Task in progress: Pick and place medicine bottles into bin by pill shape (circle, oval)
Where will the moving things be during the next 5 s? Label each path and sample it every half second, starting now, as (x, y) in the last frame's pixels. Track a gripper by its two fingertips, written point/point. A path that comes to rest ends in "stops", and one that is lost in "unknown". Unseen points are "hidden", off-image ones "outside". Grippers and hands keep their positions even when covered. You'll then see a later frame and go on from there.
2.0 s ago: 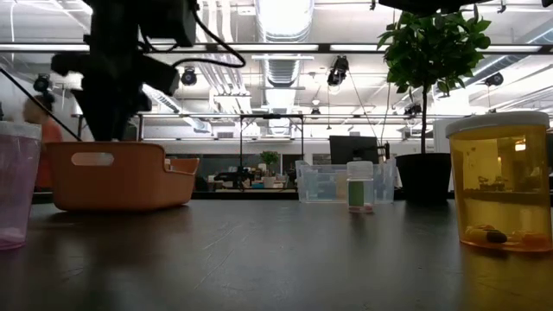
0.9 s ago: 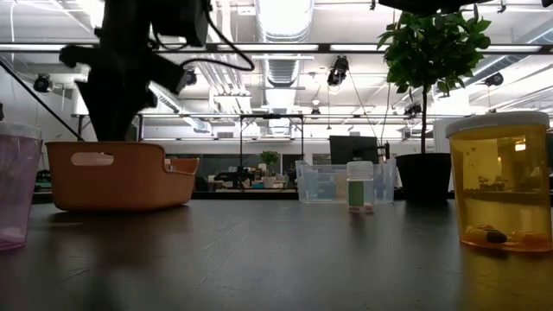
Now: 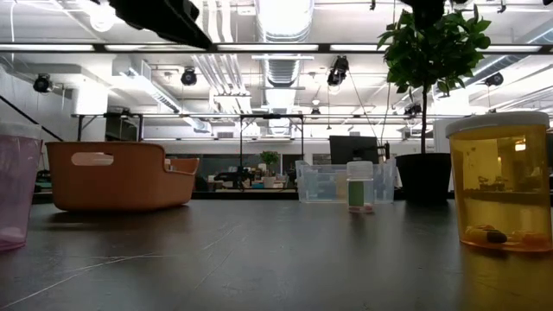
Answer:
purple pill bottle: (9, 185) (9, 185) (9, 185) (9, 185) (9, 185) (9, 185) (10, 186) (100, 146) (209, 83) (285, 67) (336, 45)
left gripper: (208, 48)/(213, 47) (200, 35)/(204, 32) (191, 22)/(193, 19) (179, 11)/(181, 8) outside outside outside outside (180, 2)/(183, 0) outside outside
right gripper: (418, 26)/(425, 26) (408, 5)/(414, 5) outside (186, 0)/(219, 16) (21, 45)/(70, 79) (1, 142)/(45, 159) (0, 155)/(45, 160) (88, 116)/(112, 117) (201, 63)/(201, 54) (284, 51)/(283, 42) (340, 31)/(344, 26)

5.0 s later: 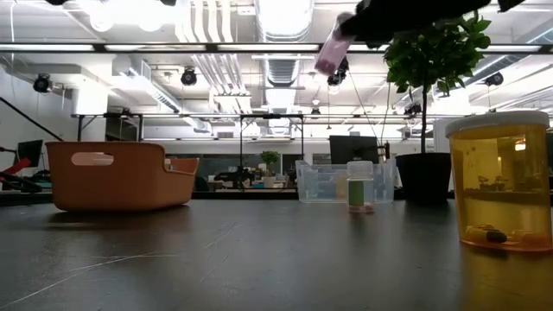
purple pill bottle: (336, 45) (339, 42) (340, 68) (332, 110) (326, 149) (324, 171) (325, 178) (327, 193) stops
left gripper: outside (207, 1)/(211, 0) (240, 16)/(244, 12) (228, 17)/(231, 14) (218, 17)/(221, 15) (218, 17)/(221, 15) (218, 17)/(221, 15) (218, 17)/(222, 15) (222, 17)/(225, 15) (237, 24)/(241, 19) (271, 51)/(277, 42)
right gripper: (340, 31)/(344, 26) (340, 30)/(344, 25) (334, 58)/(346, 60) (326, 103)/(339, 103) (319, 145)/(333, 142) (316, 166)/(331, 163) (316, 169)/(331, 166) (314, 163)/(329, 161) (319, 127)/(330, 127) (348, 84)/(352, 89) (369, 48)/(373, 53)

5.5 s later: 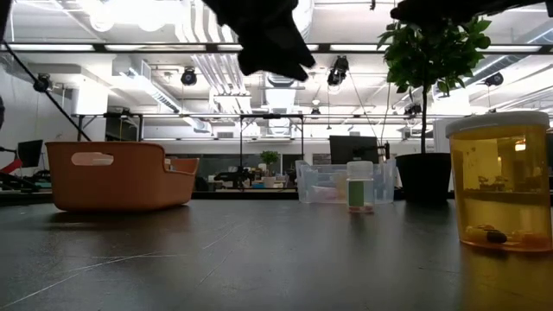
clear bottle with green label: (360, 187) (360, 187) (359, 187) (352, 190) (334, 195) (295, 198) (265, 198) (259, 198) (260, 198) hidden hidden
left gripper: (305, 79)/(313, 65) (343, 126)/(352, 114) (374, 164)/(384, 155) (364, 169)/(379, 164) (327, 183)/(358, 181) (300, 173)/(329, 170) (260, 168)/(282, 167) (242, 187)/(266, 190) (248, 202)/(268, 207) outside outside

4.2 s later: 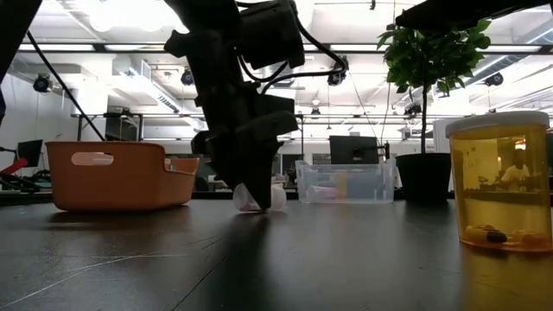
clear bottle with green label: (259, 198) hidden hidden hidden (349, 1) (349, 1) (352, 9) (365, 44) (368, 61) (364, 77) (356, 92)
left gripper: (251, 206)/(266, 210) outside outside outside (347, 0)/(356, 0) (347, 0)/(356, 0) (347, 4)/(358, 1) (349, 26)/(367, 12) (350, 55)/(370, 41) (331, 64)/(358, 42) (336, 73)/(362, 50)
right gripper: (395, 20)/(398, 23) outside outside outside (363, 0)/(370, 0) (362, 0)/(369, 0) (362, 7)/(368, 7) (363, 40)/(370, 36) (362, 59)/(369, 55) (356, 78)/(362, 74) (349, 93)/(355, 89)

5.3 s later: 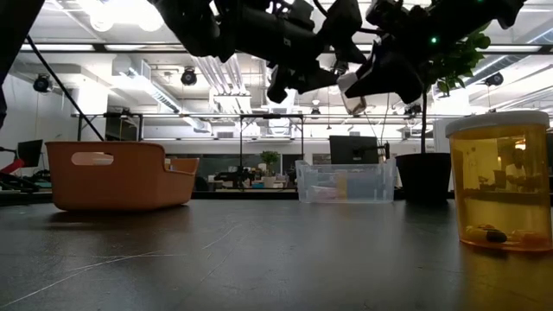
clear bottle with green label: (352, 94) (350, 90) (351, 90) (351, 91) (314, 102) (250, 120) (186, 137) (173, 150) (173, 162) (173, 168) (173, 168)
left gripper: (340, 79)/(366, 60) (340, 86)/(363, 69) (340, 85)/(360, 73) (340, 85)/(359, 74) (305, 95)/(323, 87) (245, 111)/(262, 107) (186, 127)/(201, 128) (171, 142)/(189, 142) (167, 156)/(189, 154) (180, 146)/(202, 143) (220, 102)/(236, 97)
right gripper: (344, 95)/(351, 92) (343, 91)/(349, 87) (344, 92)/(350, 88) (342, 92)/(349, 88) (343, 90)/(350, 84) (347, 87)/(352, 79) (350, 84)/(354, 74) (351, 83)/(354, 73) (351, 83)/(354, 73) (355, 79)/(358, 71) (364, 70)/(369, 68)

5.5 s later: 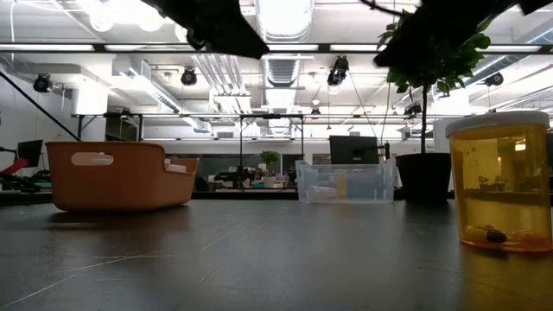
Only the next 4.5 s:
right gripper: (374, 60)/(379, 65) (382, 47)/(388, 50) (390, 33)/(396, 35) (410, 55)/(418, 54) (435, 76)/(446, 73) (444, 84)/(471, 69) (441, 89)/(493, 55) (439, 93)/(514, 41) (458, 138)/(548, 124) (454, 155)/(544, 145)

